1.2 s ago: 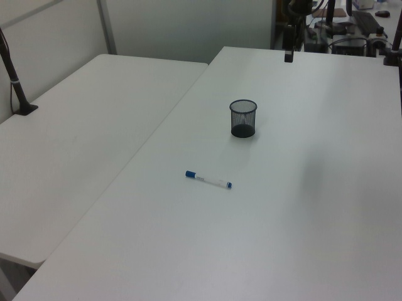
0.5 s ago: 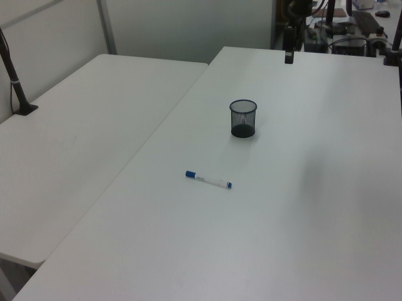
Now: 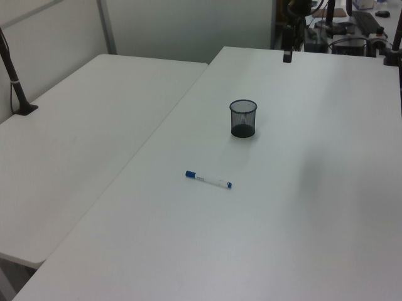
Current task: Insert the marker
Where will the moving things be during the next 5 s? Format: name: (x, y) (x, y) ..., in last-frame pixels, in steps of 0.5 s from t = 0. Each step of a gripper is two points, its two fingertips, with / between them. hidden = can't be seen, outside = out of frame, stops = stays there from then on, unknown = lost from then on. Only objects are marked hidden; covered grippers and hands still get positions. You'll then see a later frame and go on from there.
white marker with blue cap: (209, 179) (209, 179) (209, 179) (209, 179) (209, 179) (209, 178) (210, 176) (212, 175) (212, 174) (209, 163) (217, 120)
gripper: (295, 49)/(288, 62) (275, 53)/(267, 65) (249, 81)/(240, 94) (229, 126)/(219, 141) (215, 149)/(206, 165) (204, 164)/(195, 177) (199, 170)/(196, 175) (199, 170)/(197, 174) (200, 169)/(197, 174) (198, 162)/(196, 165) (206, 114)/(203, 116)

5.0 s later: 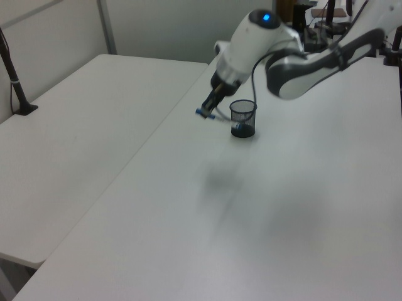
white marker with blue cap: (217, 119) (235, 92) (244, 78) (241, 84) (237, 90) (233, 94) (232, 94) (235, 102) (240, 114) stops
gripper: (207, 112)/(204, 115) (233, 80)/(230, 83) (234, 69)/(231, 71) (232, 77)/(229, 78) (228, 83)/(226, 85) (222, 87)/(220, 89) (222, 88)/(219, 90) (227, 82)/(215, 92) (226, 82)/(213, 94) (235, 86)/(219, 100) (267, 66)/(258, 81)

